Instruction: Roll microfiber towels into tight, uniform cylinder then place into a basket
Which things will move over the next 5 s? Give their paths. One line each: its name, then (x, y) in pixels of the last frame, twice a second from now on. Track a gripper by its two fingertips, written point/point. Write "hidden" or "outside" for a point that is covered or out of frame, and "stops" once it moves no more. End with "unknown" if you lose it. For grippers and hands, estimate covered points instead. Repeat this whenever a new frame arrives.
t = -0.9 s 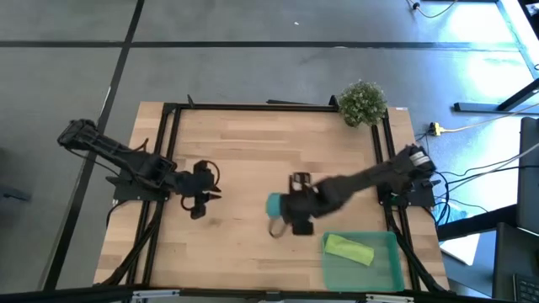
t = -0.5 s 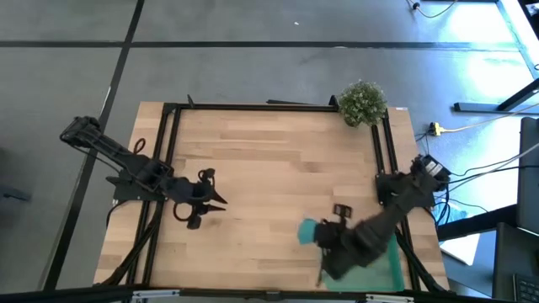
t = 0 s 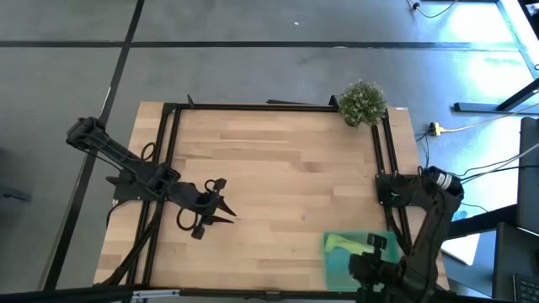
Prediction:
robot's left gripper: (236, 216)/(233, 221) (237, 220)/(234, 225) (237, 220)/(234, 226) (237, 220)/(234, 226) (237, 220)/(234, 226) (237, 220)/(234, 226) (237, 218)/(235, 224) (229, 188)/(228, 193) (219, 165)/(219, 165) (215, 169)/(215, 169) (201, 161)/(201, 161)
robot's right gripper: (354, 262)/(354, 260) (351, 264)/(352, 262) (346, 270)/(347, 268) (344, 266)/(344, 263) (342, 269)/(342, 256) (345, 270)/(345, 255) (328, 244)/(330, 229) (313, 194)/(316, 183) (308, 177)/(308, 177) (309, 192)/(309, 192) (325, 181)/(325, 180)

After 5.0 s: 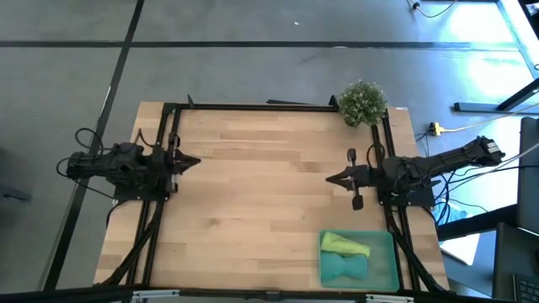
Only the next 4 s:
robot's left gripper: (201, 161)/(201, 161) (208, 166)/(208, 166) (210, 168)/(210, 168) (213, 172)/(213, 173) stops
robot's right gripper: (325, 181)/(325, 180) (332, 176)/(332, 175) (347, 166)/(347, 166) (338, 177)/(338, 177) (338, 181)/(338, 181) stops

